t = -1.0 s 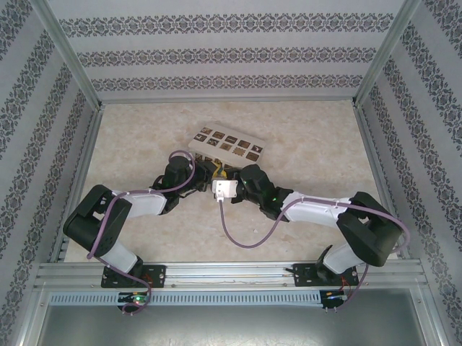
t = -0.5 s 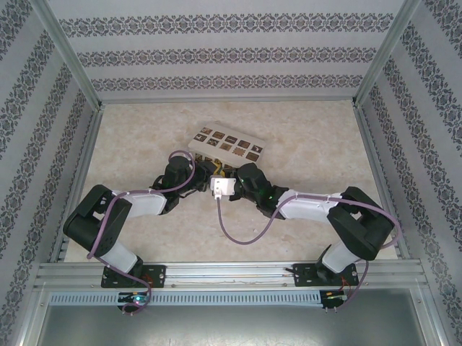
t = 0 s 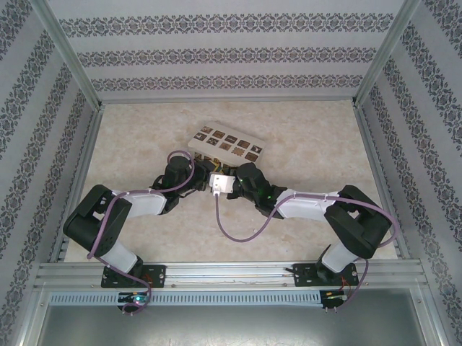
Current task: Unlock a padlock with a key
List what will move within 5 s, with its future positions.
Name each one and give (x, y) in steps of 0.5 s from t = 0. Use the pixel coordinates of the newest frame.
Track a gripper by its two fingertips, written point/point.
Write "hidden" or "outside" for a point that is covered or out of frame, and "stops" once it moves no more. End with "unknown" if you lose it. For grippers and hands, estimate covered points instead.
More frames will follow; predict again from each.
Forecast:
beige box with picture squares: (226, 150) (226, 151) (227, 156) (238, 161) (240, 161) (239, 160) (230, 154) stops
small blue padlock: hidden (222, 177) (227, 182) (245, 185) (244, 189) (240, 187) (240, 177) (239, 177) (238, 178) (235, 178) (233, 178)
small silver key: hidden hidden (231, 187) (250, 189) (243, 196) (237, 194) (237, 183) (237, 184) (236, 184) (233, 184) (231, 184)
robot's left gripper: (219, 167)/(219, 166) (221, 172)/(221, 171) (222, 182)/(225, 175) (200, 159)/(209, 152) (193, 158)/(210, 154) (201, 167)/(215, 162) (204, 172)/(215, 167) (201, 158)/(212, 155) (220, 153)/(226, 151) (222, 156)/(227, 154) (222, 156)/(226, 154)
robot's right gripper: (219, 172)/(219, 172) (222, 176)/(222, 176) (230, 186)/(230, 186) (252, 188)/(252, 188) (252, 195)/(254, 195) (248, 179)/(257, 178) (242, 161)/(252, 161) (244, 174)/(253, 175) (236, 168)/(244, 169) (231, 170)/(237, 171) (231, 172)/(235, 172)

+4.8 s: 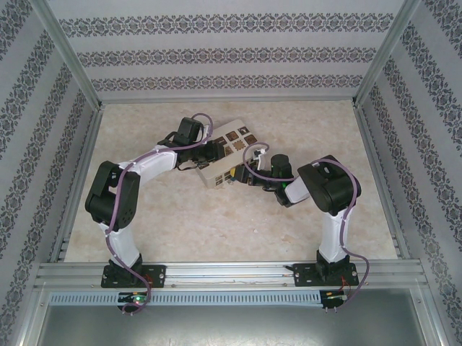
small blue padlock: (233, 177) (233, 180) (232, 178) (236, 180) (244, 196) (253, 212) (256, 221) stops
small silver key: (230, 182) (231, 186) (228, 183) (231, 184) (241, 202) (251, 219) (254, 229) stops
robot's left gripper: (222, 156)/(226, 154) (222, 156)/(226, 154) (222, 157)/(226, 155) (221, 159)/(225, 158) (218, 159)/(225, 156) (187, 151)/(199, 149) (168, 153)/(182, 150) (148, 156)/(172, 152) (129, 166)/(155, 161) (131, 166)/(156, 163) (136, 164)/(161, 162)
robot's right gripper: (230, 171)/(235, 171) (232, 174)/(235, 174) (235, 175)/(235, 175) (239, 171)/(239, 171) (252, 165)/(252, 165) (263, 193)/(263, 193) (255, 217)/(257, 217) (260, 193)/(269, 193) (299, 163)/(324, 166) (298, 157)/(322, 157) (297, 154)/(321, 153)

